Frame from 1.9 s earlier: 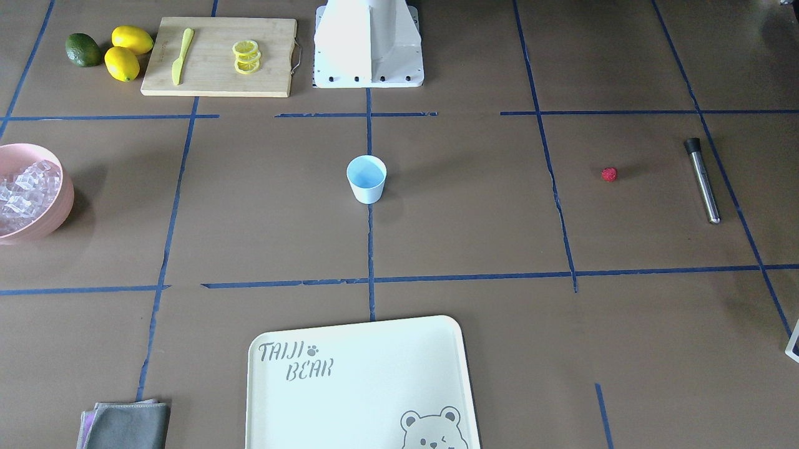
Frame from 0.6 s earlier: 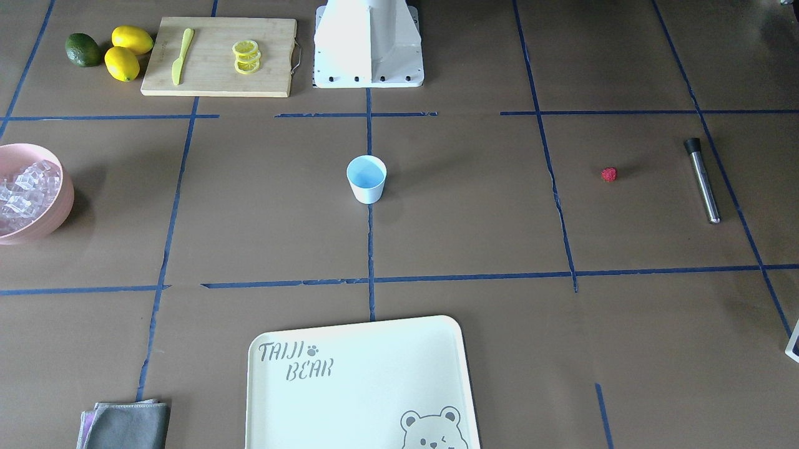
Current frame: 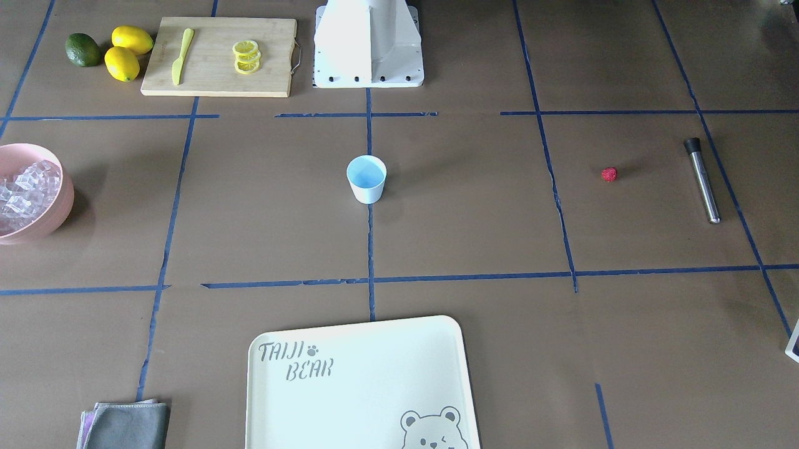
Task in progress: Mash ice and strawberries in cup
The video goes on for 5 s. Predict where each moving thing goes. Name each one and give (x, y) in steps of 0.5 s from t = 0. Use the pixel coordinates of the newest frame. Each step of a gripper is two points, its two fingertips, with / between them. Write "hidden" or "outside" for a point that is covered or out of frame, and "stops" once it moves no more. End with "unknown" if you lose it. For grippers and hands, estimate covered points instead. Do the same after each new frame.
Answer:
clear ice cube: (24, 182) (24, 182) (24, 182) (24, 182) (24, 182) (24, 182) (24, 182) (23, 179) (23, 176) (22, 170) (40, 163)
robot's right gripper: outside outside (4, 169)/outside (24, 170)/outside (38, 174)/outside (43, 179)/(7, 180) (44, 183)/(9, 183) (43, 183)/(12, 183) (38, 184)/(25, 184) (31, 168)/(17, 168) (56, 168)/(41, 168)

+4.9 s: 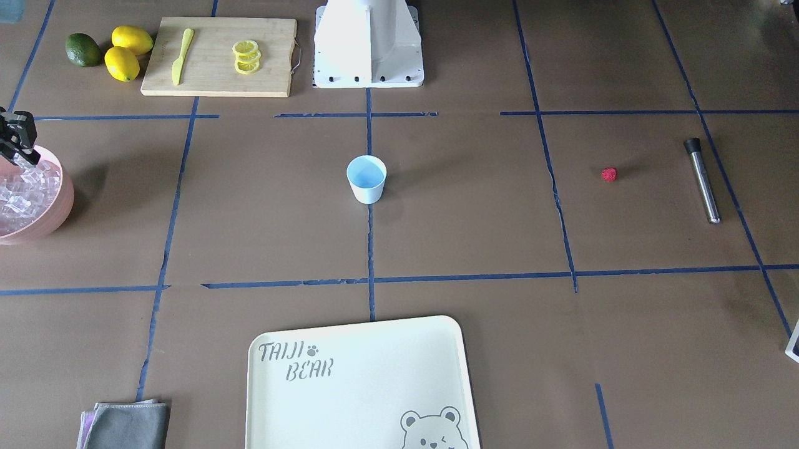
clear ice cube: (21, 161) (85, 168) (173, 166) (264, 163) (355, 160) (369, 161) (368, 167) (367, 178) (367, 186) stops
robot's right gripper: (38, 162)/(24, 163) (155, 164)/(139, 164) (315, 151)/(302, 151) (377, 159)/(365, 158) (377, 165)/(365, 165) (376, 168)/(364, 167) (377, 170)/(361, 168) (381, 170)/(353, 168) (389, 168)/(343, 165) (325, 171)/(273, 169) (162, 173)/(102, 173)

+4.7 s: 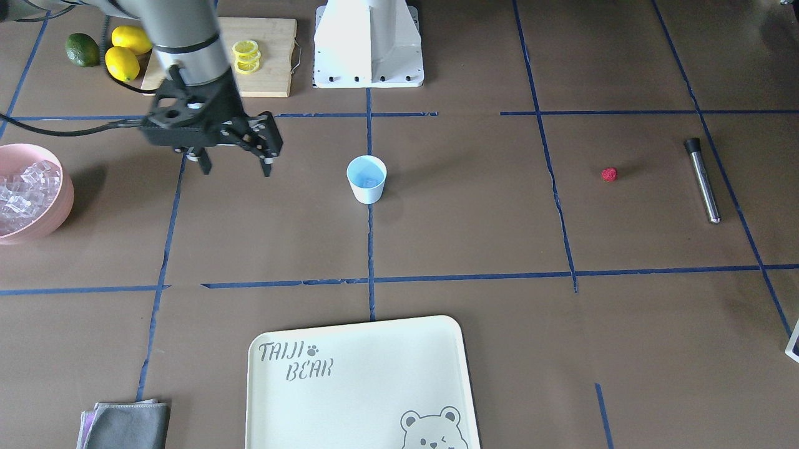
robot's right gripper: (264, 176)/(209, 174) (97, 170)/(35, 171) (35, 176)/outside (24, 191)/outside (21, 199)/outside (30, 203)/(2, 203) (30, 203)/(1, 203) (28, 206)/outside (31, 206)/(3, 205) (35, 205)/(8, 205) (34, 207)/(15, 207)

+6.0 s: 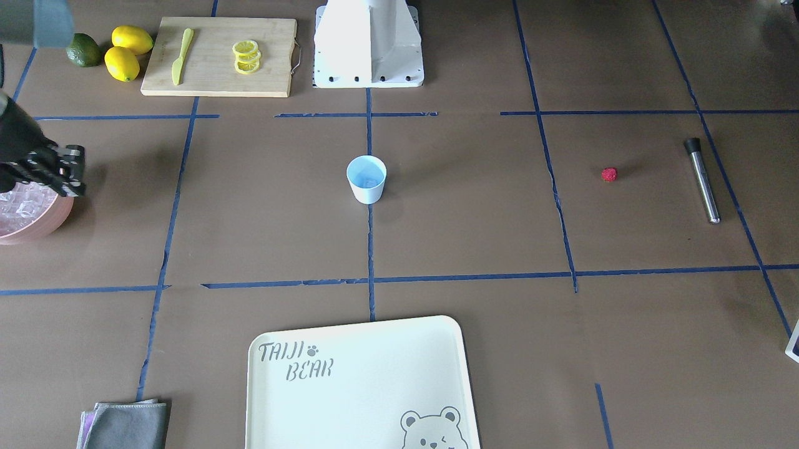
clear ice cube: (70, 190) (210, 182) (303, 178) (374, 175) (371, 173) (368, 174) (367, 179) stops
robot's right gripper: (84, 192)/(71, 193) (241, 182)/(229, 183) (353, 177)/(341, 176) (383, 182)/(372, 182) (378, 179)/(367, 178) (376, 177)/(363, 176) (392, 174)/(348, 171) (378, 172)/(330, 169) (223, 160)/(166, 163) (71, 157)/(12, 160) (23, 167)/outside

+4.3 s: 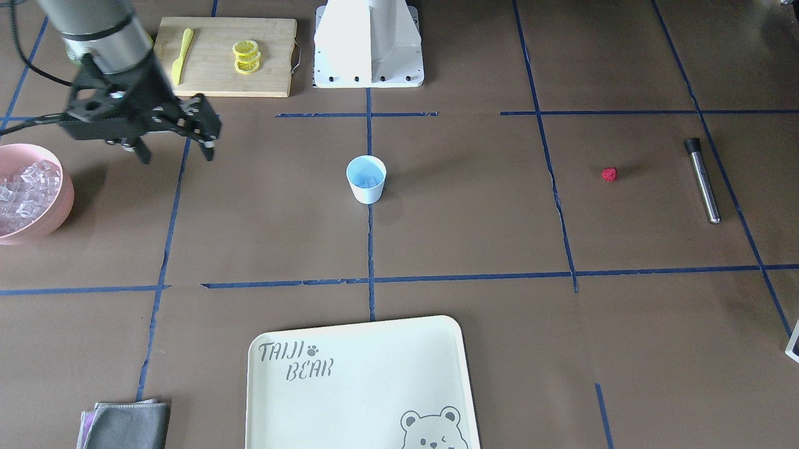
clear ice cube: (6, 195) (6, 195) (6, 195) (6, 195) (6, 195) (6, 195) (31, 192) (86, 186) (141, 180) (225, 174) (351, 170)
robot's right gripper: (119, 158)/(59, 161) (32, 159)/outside (19, 179)/outside (22, 189)/outside (25, 191)/outside (25, 194)/outside (15, 196)/outside outside (67, 181)/(50, 180) (248, 177)/(233, 177) (358, 175)/(345, 175)

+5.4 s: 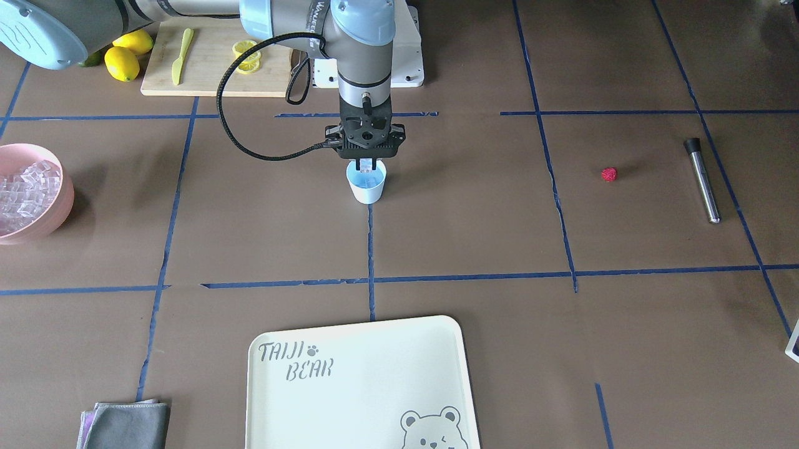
clear ice cube: (366, 166) (366, 170) (366, 176) (367, 183) stops
robot's left gripper: outside outside outside outside outside/(792, 162) (744, 165)/(702, 161) (674, 172)/(635, 173) (639, 171)/(603, 174) (628, 172)/(593, 175) (626, 174)/(594, 178) (617, 177)/(601, 179)
robot's right gripper: (372, 170)/(360, 171) (373, 171)/(360, 171) (382, 169)/(353, 170) (390, 167)/(343, 168) (346, 188)/(295, 189) (219, 204)/(161, 209) (94, 205)/(28, 215) (3, 194)/outside outside stops

